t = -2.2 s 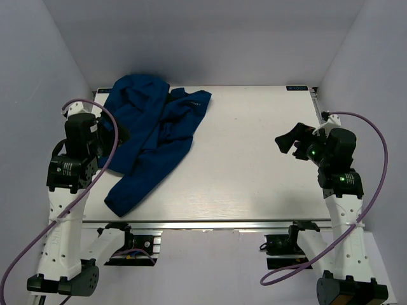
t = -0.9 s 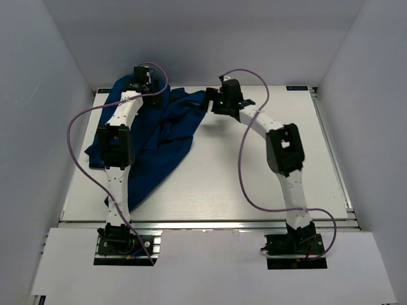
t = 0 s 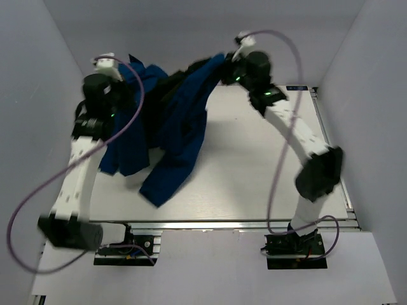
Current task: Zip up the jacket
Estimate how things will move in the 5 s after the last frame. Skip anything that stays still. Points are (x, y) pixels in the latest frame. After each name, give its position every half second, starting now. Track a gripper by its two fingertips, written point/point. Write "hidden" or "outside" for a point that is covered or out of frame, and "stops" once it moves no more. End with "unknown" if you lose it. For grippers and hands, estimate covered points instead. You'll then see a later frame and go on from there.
blue jacket with black lining: (162, 122) (238, 133) (198, 141) (202, 138) (212, 137) (212, 135) (212, 125) stops
robot's left gripper: (132, 89)/(132, 89) (99, 110)/(99, 110) (120, 72)/(120, 72) (166, 103)/(183, 97) (150, 157)/(166, 148) (152, 193)/(167, 179) (143, 153)/(153, 137) (122, 154)/(138, 139) (133, 138)/(151, 140) (135, 136)/(138, 137) (155, 115)/(155, 115)
robot's right gripper: (216, 68)/(216, 68) (353, 62)/(353, 62) (272, 32)/(272, 32) (239, 95)/(256, 94) (238, 164)/(254, 164) (233, 180)/(249, 184) (241, 146)/(256, 152) (253, 138)/(271, 142) (274, 135)/(293, 139) (274, 137)/(292, 141) (294, 140)/(312, 149)

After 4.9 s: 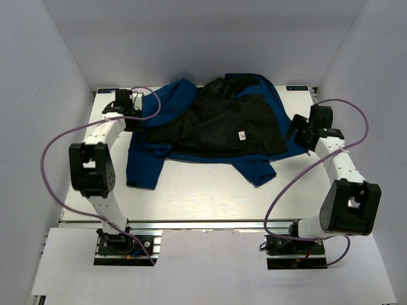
blue jacket with black lining: (211, 126) (211, 126) (211, 126) (211, 126) (211, 127) (211, 128) (210, 135) (209, 138) stops
robot's left gripper: (139, 130)/(139, 130) (176, 148)/(187, 151) (127, 133)/(147, 136) (131, 127)/(148, 133) (142, 132)/(142, 132) (160, 123)/(160, 123) (204, 182)/(204, 182) (202, 188)/(220, 194) (198, 156)/(217, 161) (185, 158)/(203, 159) (182, 158)/(201, 157)
robot's right gripper: (287, 139)/(305, 146) (298, 142)/(316, 152) (294, 143)/(311, 153) (294, 145)/(312, 155) (295, 146)/(313, 156) (298, 141)/(315, 151) (296, 145)/(313, 154) (299, 147)/(315, 158) (302, 148)/(316, 159) (304, 149)/(306, 150) (301, 131)/(302, 131)

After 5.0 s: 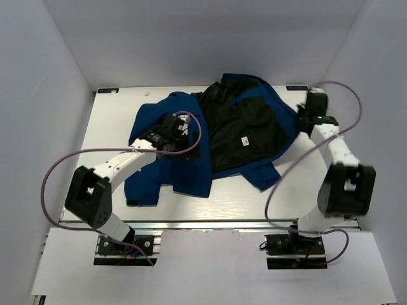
blue jacket with black lining: (207, 137) (196, 144) (195, 149) (195, 149) (195, 141) stops
robot's left gripper: (181, 157)/(200, 157) (160, 174)/(180, 167) (157, 184)/(176, 177) (178, 182)/(196, 177) (192, 169)/(209, 166) (182, 167)/(201, 164) (165, 167)/(185, 162) (181, 170)/(199, 168) (182, 170)/(200, 169) (170, 169)/(190, 167) (163, 168)/(184, 165)
robot's right gripper: (297, 126)/(298, 126) (213, 175)/(214, 174) (204, 209)/(214, 192) (228, 193)/(245, 186) (236, 168)/(250, 167) (219, 171)/(231, 163) (218, 174)/(218, 174) (218, 178)/(228, 174) (214, 189)/(229, 179) (202, 189)/(213, 176) (205, 193)/(216, 180)

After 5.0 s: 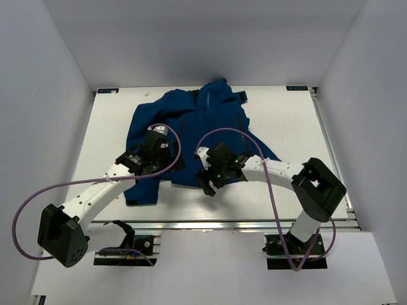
robot's left gripper: (163, 168)/(184, 165) (163, 168)/(183, 164) (161, 168)/(182, 164) (161, 168)/(182, 164) (161, 169)/(182, 166) (162, 170)/(183, 167) (162, 170)/(183, 167) (162, 171)/(182, 168) (162, 171)/(182, 168) (160, 173)/(180, 169) (173, 171)/(192, 171)
robot's right gripper: (205, 193)/(216, 180) (203, 202)/(213, 189) (204, 192)/(217, 181) (210, 182)/(227, 174) (213, 181)/(229, 175) (210, 182)/(228, 175) (211, 180)/(229, 174) (215, 181)/(233, 176) (212, 182)/(226, 178) (216, 180)/(216, 180) (222, 171)/(222, 171)

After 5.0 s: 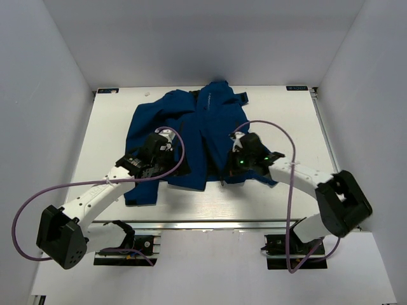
robot's left gripper: (171, 171)/(190, 170) (188, 182)/(207, 185) (183, 185)/(201, 185) (185, 183)/(204, 184) (187, 183)/(207, 184) (190, 183)/(208, 184) (204, 182)/(204, 182) (197, 171)/(197, 171) (203, 160)/(203, 160) (204, 157)/(204, 157) (205, 155)/(205, 155)
robot's right gripper: (221, 173)/(221, 173) (228, 169)/(228, 169) (230, 168)/(230, 168) (231, 168)/(231, 168) (232, 170)/(232, 170) (234, 171)/(234, 171) (238, 171)/(238, 171) (235, 169)/(235, 169) (222, 158)/(222, 158) (217, 161)/(217, 161) (215, 160)/(215, 160)

